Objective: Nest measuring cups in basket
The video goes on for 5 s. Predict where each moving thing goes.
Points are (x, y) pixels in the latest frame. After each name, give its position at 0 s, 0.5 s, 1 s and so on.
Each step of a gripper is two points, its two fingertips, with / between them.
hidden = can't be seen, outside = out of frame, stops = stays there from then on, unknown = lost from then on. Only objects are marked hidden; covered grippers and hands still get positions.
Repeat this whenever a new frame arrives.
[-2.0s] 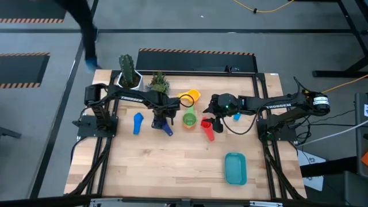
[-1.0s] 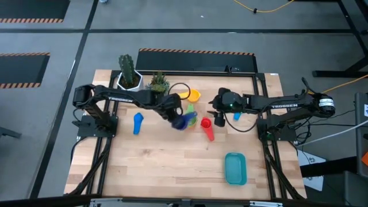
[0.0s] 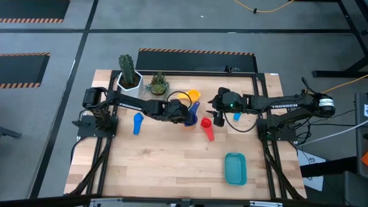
robot's left gripper: (185, 118)/(185, 118) (184, 116)/(185, 116) (182, 118)/(185, 119) (179, 107)/(182, 108) (182, 108)/(184, 108) (188, 110)/(190, 110) (187, 110)/(189, 111) (186, 106)/(188, 108) (187, 102)/(189, 103) stops
robot's right gripper: (207, 111)/(208, 103) (207, 111)/(208, 103) (207, 111)/(208, 103) (208, 116)/(209, 108) (207, 118)/(208, 110) (198, 114)/(200, 107) (197, 115)/(198, 108) (200, 100)/(203, 93) (196, 87)/(200, 82) (195, 93)/(199, 88) (196, 96)/(199, 92)

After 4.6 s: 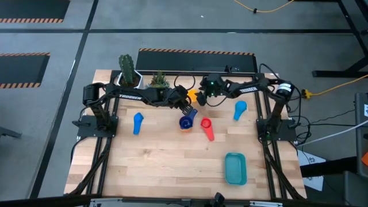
yellow measuring cup: (190, 96) (191, 97) (192, 97) (200, 96) (208, 95) (203, 97) (201, 95) (202, 94) (202, 94) (201, 93) (198, 93)
robot's left gripper: (187, 102)/(189, 103) (187, 102)/(189, 103) (187, 101)/(189, 103) (182, 93)/(183, 95) (182, 96)/(183, 98) (186, 99)/(187, 103) (190, 100)/(191, 104) (192, 97)/(193, 101) (192, 97)/(192, 97) stops
robot's right gripper: (195, 94)/(199, 89) (196, 95)/(198, 93) (197, 94)/(198, 93) (210, 86)/(210, 86) (215, 90)/(216, 89) (210, 92)/(211, 92) (209, 90)/(210, 89) (209, 89)/(210, 89) (209, 89)/(210, 89) (209, 90)/(210, 89) (208, 94)/(210, 91)

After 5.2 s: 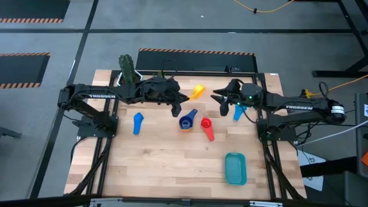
yellow measuring cup: (195, 93) (193, 105) (191, 116) (188, 120) (186, 119) stops
robot's left gripper: (189, 99)/(189, 99) (186, 113)/(186, 113) (183, 117)/(183, 117) (182, 114)/(182, 114) (181, 115)/(181, 115) (181, 111)/(182, 112) (180, 99)/(181, 101) (186, 99)/(187, 101) (185, 116)/(186, 119) (179, 108)/(180, 111) (178, 108)/(179, 110)
robot's right gripper: (211, 96)/(213, 92) (222, 101)/(224, 96) (215, 105)/(217, 101) (211, 109)/(213, 105) (208, 110)/(210, 106) (208, 110)/(210, 106) (207, 113)/(208, 109) (206, 117)/(207, 113) stops

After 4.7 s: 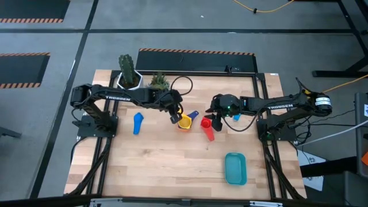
robot's left gripper: (178, 106)/(180, 109) (175, 111)/(176, 114) (173, 119)/(174, 122) (179, 111)/(180, 114) (188, 111)/(189, 114) (183, 103)/(184, 106) (183, 108)/(184, 111) (188, 110)/(189, 112) (183, 103)/(185, 106) (183, 108)/(184, 111) (187, 109)/(188, 111)
robot's right gripper: (205, 117)/(206, 112) (205, 117)/(206, 112) (203, 118)/(204, 114) (197, 117)/(198, 113) (195, 117)/(196, 113) (197, 115)/(198, 111) (194, 117)/(195, 113) (192, 116)/(193, 112) (196, 118)/(197, 113) (192, 117)/(193, 113) (192, 117)/(193, 113)

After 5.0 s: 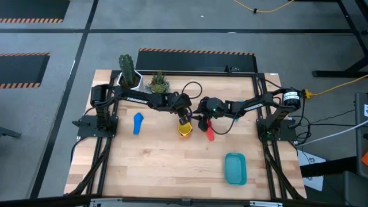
robot's left gripper: (187, 109)/(188, 111) (178, 106)/(179, 108) (184, 112)/(186, 115) stops
robot's right gripper: (192, 117)/(193, 113) (194, 118)/(195, 114) (192, 118)/(193, 114) (198, 119)/(199, 115) (223, 122)/(224, 117) (233, 117)/(235, 114) (236, 119)/(239, 116) (232, 118)/(235, 114) (231, 118)/(234, 115) (233, 119)/(236, 116) (235, 115)/(235, 114)

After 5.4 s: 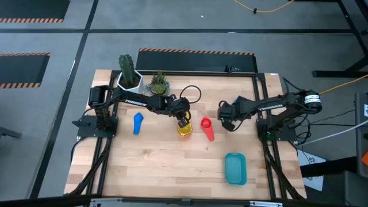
light blue measuring cup: (236, 107) (217, 112) (197, 118) (188, 127) (187, 126) stops
robot's left gripper: (184, 111)/(186, 113) (184, 107)/(185, 110) (172, 107)/(173, 110) (170, 111)/(171, 115) stops
robot's right gripper: (232, 114)/(233, 113) (218, 107)/(219, 106) (201, 118)/(201, 118) (195, 122)/(195, 122) (192, 118)/(192, 118) (191, 118)/(191, 118) (191, 118)/(191, 118) (191, 117)/(191, 117) stops

